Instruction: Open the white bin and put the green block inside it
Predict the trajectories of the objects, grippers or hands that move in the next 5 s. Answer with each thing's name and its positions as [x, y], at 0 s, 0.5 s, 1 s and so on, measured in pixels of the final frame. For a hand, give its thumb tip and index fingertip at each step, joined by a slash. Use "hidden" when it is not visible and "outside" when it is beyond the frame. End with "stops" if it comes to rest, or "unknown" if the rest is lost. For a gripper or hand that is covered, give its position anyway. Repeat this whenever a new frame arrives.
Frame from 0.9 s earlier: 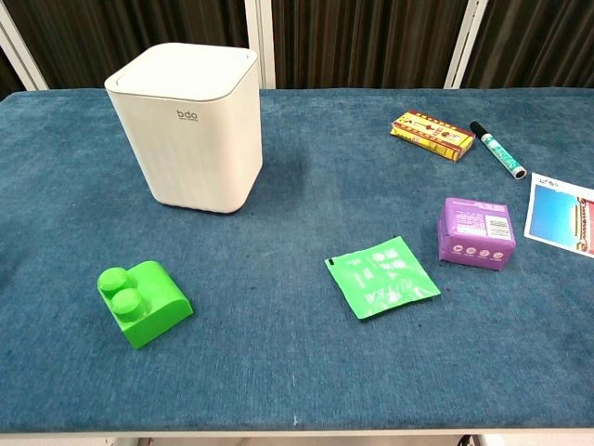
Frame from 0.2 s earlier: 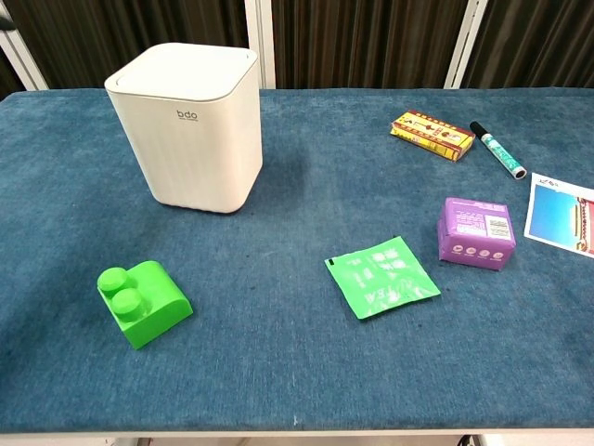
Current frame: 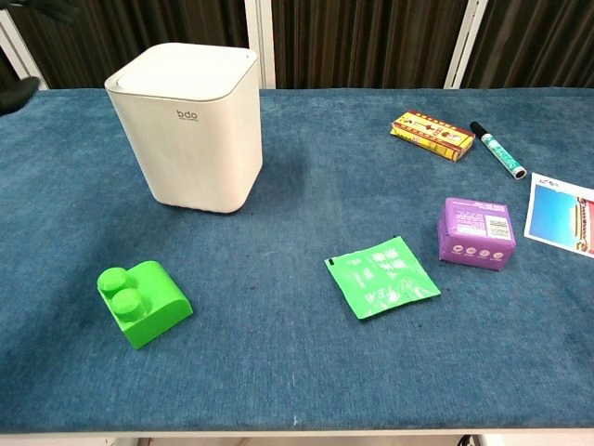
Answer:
white bin lid: [185, 71] [185, 71] [188, 72] [195, 48] [199, 33] stops
green block: [144, 303] [144, 303] [144, 303] [144, 303] [144, 303] [136, 302] [103, 295] [92, 288] [100, 106] [137, 11] hidden
white and black robot hand: [38, 82]/[74, 17] [136, 115]/[159, 74] [151, 123]/[182, 75] [132, 185]/[173, 85] [137, 270]/[187, 142] [152, 346]/[209, 226] [123, 347]/[175, 236] [116, 338]/[143, 269] [141, 171]/[163, 84] [179, 49]/[190, 0] [191, 67]/[205, 0]

